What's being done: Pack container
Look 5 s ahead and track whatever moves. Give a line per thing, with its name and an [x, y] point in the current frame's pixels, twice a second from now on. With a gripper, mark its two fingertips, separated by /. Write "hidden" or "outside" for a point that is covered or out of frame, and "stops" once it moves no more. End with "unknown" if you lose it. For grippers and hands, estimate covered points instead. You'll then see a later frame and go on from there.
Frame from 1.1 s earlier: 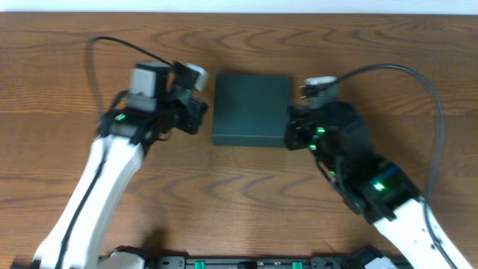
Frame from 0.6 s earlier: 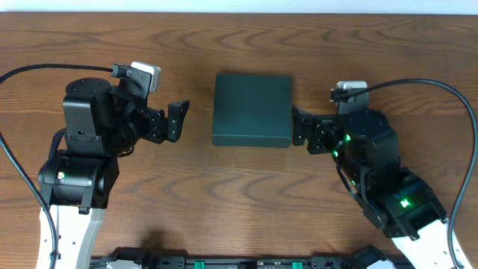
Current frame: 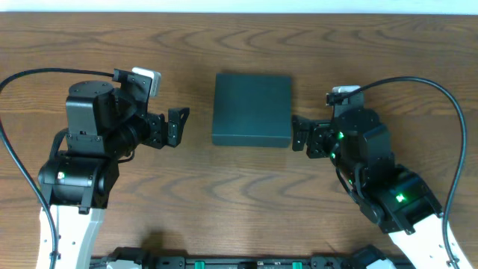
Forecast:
robot's left gripper: [149, 99]/[188, 110] [148, 103]/[186, 114] [102, 131]/[149, 134] [109, 177]/[150, 176] [120, 182]/[157, 181] stops
robot's right gripper: [293, 117]/[335, 115] [294, 120]/[336, 118] [294, 120]/[336, 118] [293, 120]/[335, 118] [293, 120]/[335, 118] [293, 120]/[335, 118] [296, 121]/[339, 118] [331, 164]/[370, 167] [323, 173]/[359, 174] stops

